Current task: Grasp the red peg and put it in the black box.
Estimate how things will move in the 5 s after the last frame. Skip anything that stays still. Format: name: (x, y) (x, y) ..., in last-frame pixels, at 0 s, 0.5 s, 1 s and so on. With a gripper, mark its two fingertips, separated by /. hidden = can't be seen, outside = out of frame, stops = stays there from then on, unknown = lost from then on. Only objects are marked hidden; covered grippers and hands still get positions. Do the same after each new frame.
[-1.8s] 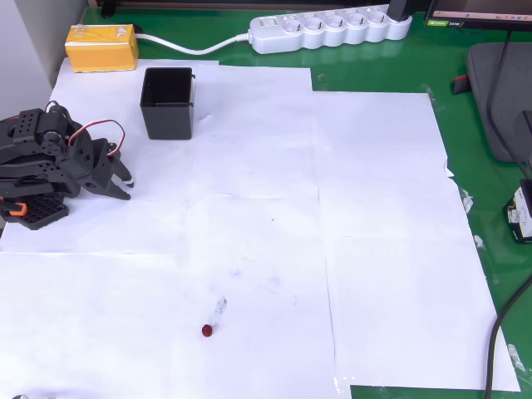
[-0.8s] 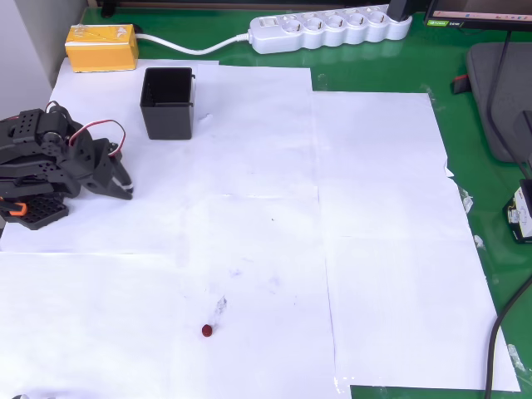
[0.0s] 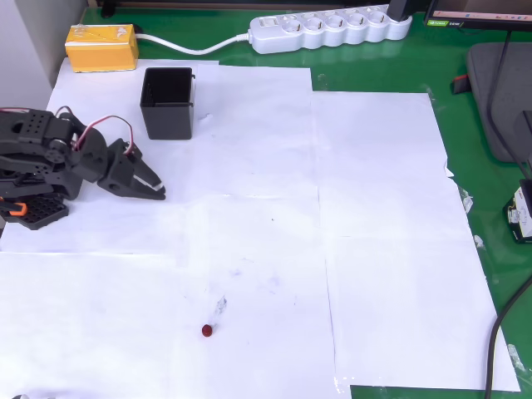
black robot gripper: (165, 198)/(165, 191) (190, 187)/(190, 180) (193, 194)/(193, 182) (195, 202)/(197, 184) (197, 211)/(199, 185) (197, 222)/(201, 185) (188, 247)/(201, 204) (171, 278)/(196, 234) (162, 295)/(194, 251) (161, 303)/(194, 259) (164, 307)/(198, 257)

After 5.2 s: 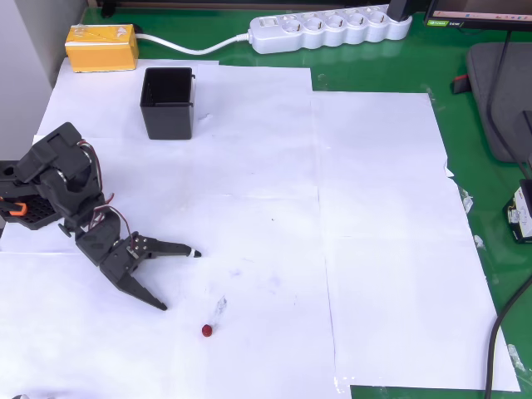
red peg: (207, 331) (207, 331) (207, 331) (207, 331) (207, 331) (207, 331) (207, 331) (207, 331) (208, 329) (208, 329) (247, 314)
black robot gripper: (166, 308)/(201, 254) (171, 316)/(207, 260) (173, 324)/(210, 267) (177, 329)/(213, 273) (183, 335)/(218, 278) (191, 342)/(227, 285) (200, 342)/(234, 284) (204, 342)/(233, 292) (207, 338)/(216, 326) (207, 338)/(216, 326) (246, 323)/(254, 310)

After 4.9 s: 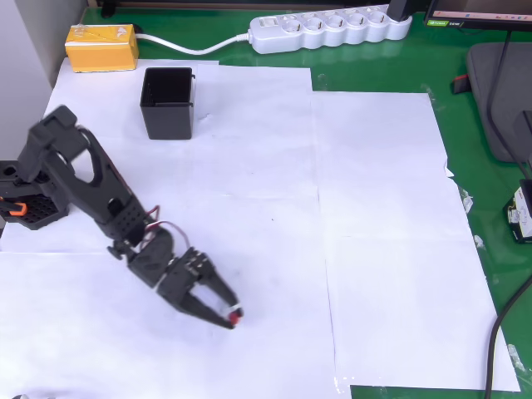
red peg: (234, 318) (297, 298) (269, 190) (224, 113) (174, 83) (165, 74) (165, 84) (168, 98) (170, 106) stops
black robot gripper: (233, 327)/(241, 314) (297, 308)/(304, 292) (269, 200)/(274, 187) (223, 122)/(227, 111) (172, 93)/(175, 81) (162, 84)/(164, 72) (163, 88)/(165, 73) (165, 90)/(167, 73) (167, 92)/(169, 75) (173, 94)/(175, 81) (151, 164)/(154, 155)

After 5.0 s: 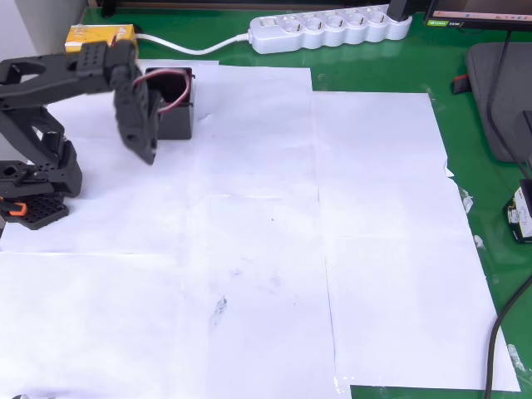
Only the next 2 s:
black robot gripper: (151, 164)/(154, 155) (114, 178)/(116, 170) (109, 187)/(111, 179) (127, 193)/(129, 185) (127, 199)/(128, 192)

